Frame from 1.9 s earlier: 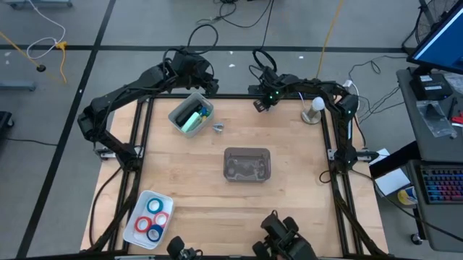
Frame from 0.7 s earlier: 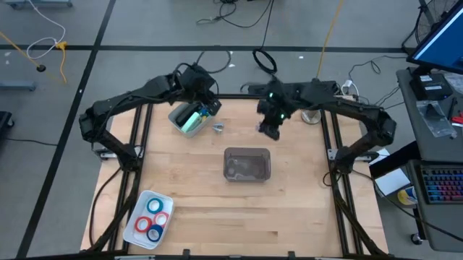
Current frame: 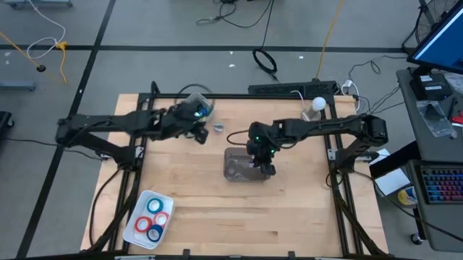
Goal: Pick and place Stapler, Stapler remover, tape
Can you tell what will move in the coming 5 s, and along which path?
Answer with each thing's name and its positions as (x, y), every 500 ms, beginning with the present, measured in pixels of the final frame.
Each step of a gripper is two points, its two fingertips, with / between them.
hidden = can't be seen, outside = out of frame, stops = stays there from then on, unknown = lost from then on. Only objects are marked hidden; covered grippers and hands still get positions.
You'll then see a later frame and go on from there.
robot's left gripper: (202, 117)/(208, 122) (195, 130)/(199, 135) (195, 133)/(198, 138) (196, 131)/(199, 135) (210, 120)/(215, 126) (216, 122)/(219, 128) (216, 126)/(215, 133) (218, 127)/(217, 134) (218, 132)/(218, 133) (227, 115)/(227, 115) (239, 141)/(239, 141)
robot's right gripper: (254, 166)/(254, 165) (254, 167)/(254, 165) (252, 169)/(252, 166) (250, 162)/(250, 157) (267, 129)/(268, 123) (284, 123)/(285, 119) (288, 123)/(289, 119) (289, 121)/(290, 118) (288, 122)/(290, 118) (289, 121)/(290, 117) (295, 124)/(296, 120)

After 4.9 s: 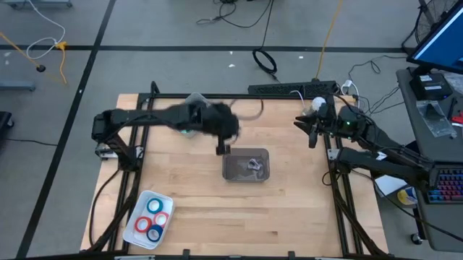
robot's left gripper: (237, 131)/(237, 132) (245, 159)/(245, 159) (242, 162)/(242, 162) (239, 161)/(239, 161) (240, 160)/(241, 162) (241, 156)/(243, 163) (233, 148)/(236, 156) (219, 158)/(223, 167) (218, 153)/(220, 160) (193, 140)/(194, 147) (183, 142)/(184, 149)
robot's right gripper: (294, 122)/(295, 119) (293, 137)/(293, 134) (287, 143)/(287, 140) (286, 144)/(286, 142) (286, 144)/(286, 142) (286, 144)/(286, 141) (286, 140)/(287, 137) stops

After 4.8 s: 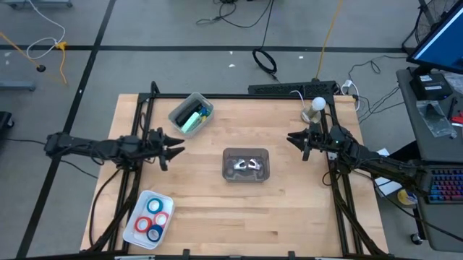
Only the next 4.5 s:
robot's left gripper: (185, 141)/(186, 148) (180, 139)/(182, 146) (178, 139)/(180, 146) stops
robot's right gripper: (286, 140)/(287, 136) (287, 138)/(288, 134) (293, 134)/(294, 131) stops

